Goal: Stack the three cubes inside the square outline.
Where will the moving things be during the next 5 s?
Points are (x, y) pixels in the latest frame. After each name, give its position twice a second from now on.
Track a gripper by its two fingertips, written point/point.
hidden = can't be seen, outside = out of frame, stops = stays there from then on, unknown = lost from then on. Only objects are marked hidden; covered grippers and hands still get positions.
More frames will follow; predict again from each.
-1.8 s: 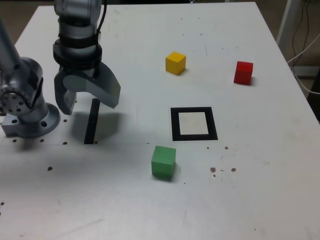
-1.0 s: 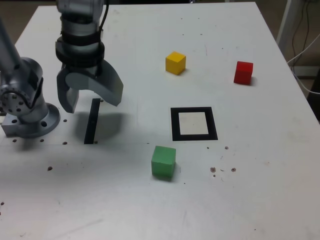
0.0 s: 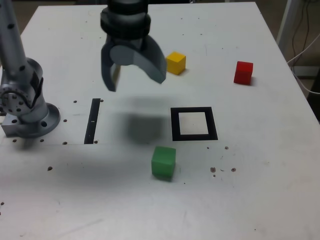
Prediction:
red cube: (243, 73) (243, 73) (243, 73) (243, 73) (243, 73) (243, 73) (243, 73) (243, 73) (241, 72) (237, 72) (229, 67)
gripper: (161, 93)/(117, 85) (195, 86)/(150, 77) (222, 78)/(179, 71) (247, 75)/(205, 68) (259, 75)/(219, 69) (263, 76)/(225, 69) (267, 78)/(231, 68) (259, 81)/(233, 73) (247, 77)/(235, 73) (246, 77)/(234, 73) (240, 69)/(228, 65)

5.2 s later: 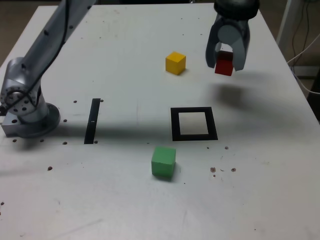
red cube: (225, 64) (208, 74) (197, 91) (197, 111) (193, 115) stops
gripper: (234, 69)/(221, 65) (215, 79)/(201, 77) (205, 99)/(190, 97) (205, 116)/(191, 115) (201, 120)/(187, 118) (226, 124)/(182, 119) (224, 121)/(181, 116) (217, 107)/(173, 103) (202, 88)/(161, 83) (195, 61)/(157, 57) (199, 51)/(162, 46)

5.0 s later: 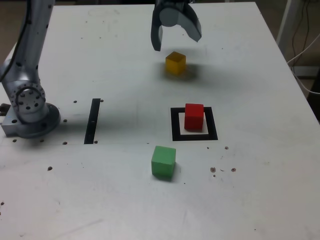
yellow cube: (175, 63) (175, 63) (175, 63) (175, 63) (176, 62) (177, 59) (178, 57) (177, 54) (177, 61) (181, 78) (190, 94)
gripper: (199, 51)/(162, 46) (195, 53)/(160, 43) (195, 56)/(162, 43) (195, 67)/(164, 52) (187, 77)/(165, 65) (179, 72)/(168, 66) (181, 69)/(170, 64) (184, 63)/(172, 58) (183, 68)/(169, 64) (189, 86)/(174, 83) (198, 107)/(182, 103)

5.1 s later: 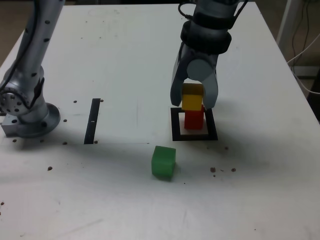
yellow cube: (192, 97) (194, 101) (195, 104) stops
green cube: (163, 161) (163, 161) (163, 161) (163, 161) (163, 161) (163, 161) (163, 161) (163, 161) (163, 161) (163, 158) (163, 133)
gripper: (198, 107)/(183, 103) (199, 111)/(184, 107) (225, 116)/(181, 105) (223, 112)/(179, 101) (215, 105)/(168, 91) (200, 128)/(151, 112) (188, 155)/(138, 138) (187, 179)/(141, 161) (163, 180)/(145, 173) (163, 181)/(149, 176) (160, 170)/(146, 166)

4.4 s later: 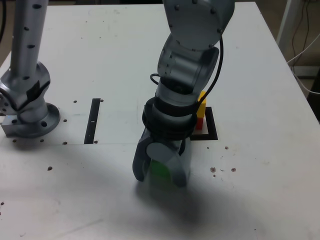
green cube: (163, 163) (163, 138) (162, 113) (165, 93) (181, 88) (196, 83) (197, 85) (198, 87) stops
gripper: (163, 181)/(149, 176) (162, 176)/(148, 171) (154, 142)/(140, 137) (168, 108)/(153, 104) (196, 94)/(181, 91) (199, 101)/(185, 98) (220, 112)/(186, 102) (228, 114)/(183, 100) (228, 88)/(180, 78) (222, 76)/(173, 67) (164, 73)/(117, 62)

